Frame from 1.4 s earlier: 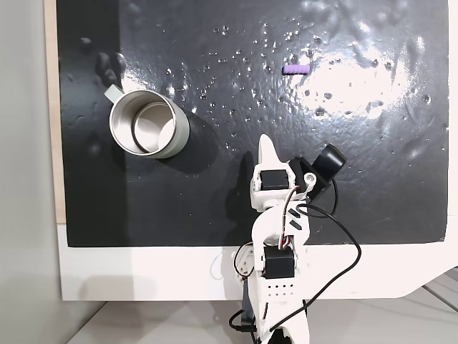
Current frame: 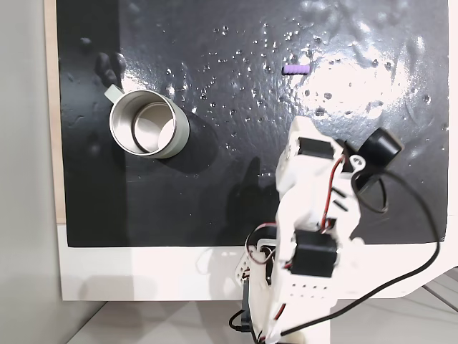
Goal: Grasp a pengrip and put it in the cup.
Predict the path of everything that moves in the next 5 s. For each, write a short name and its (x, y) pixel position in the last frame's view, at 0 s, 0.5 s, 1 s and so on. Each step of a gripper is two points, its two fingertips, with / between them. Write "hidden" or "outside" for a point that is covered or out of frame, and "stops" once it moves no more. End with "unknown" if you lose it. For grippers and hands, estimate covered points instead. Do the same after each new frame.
gripper: (299, 119)/(299, 119) (315, 105)/(321, 82) (319, 79)/(324, 55) (304, 80)/(307, 59) (300, 85)/(302, 66) (292, 88)/(293, 79) (298, 92)/(298, 91) (304, 80)/(304, 79) (225, 90)/(224, 88) (153, 118)/(152, 117) (139, 119)/(129, 111)

